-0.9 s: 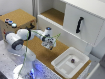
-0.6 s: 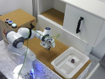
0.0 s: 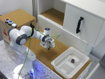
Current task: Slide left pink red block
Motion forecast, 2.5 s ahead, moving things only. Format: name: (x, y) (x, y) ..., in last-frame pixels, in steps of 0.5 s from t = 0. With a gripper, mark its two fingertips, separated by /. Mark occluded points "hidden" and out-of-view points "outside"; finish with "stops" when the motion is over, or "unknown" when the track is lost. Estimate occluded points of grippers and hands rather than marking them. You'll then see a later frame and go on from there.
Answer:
gripper: (49, 46)/(49, 46) (48, 44)/(48, 44) (46, 43)/(46, 43) (44, 42)/(44, 42) (43, 40)/(43, 40) (43, 39)/(43, 39)

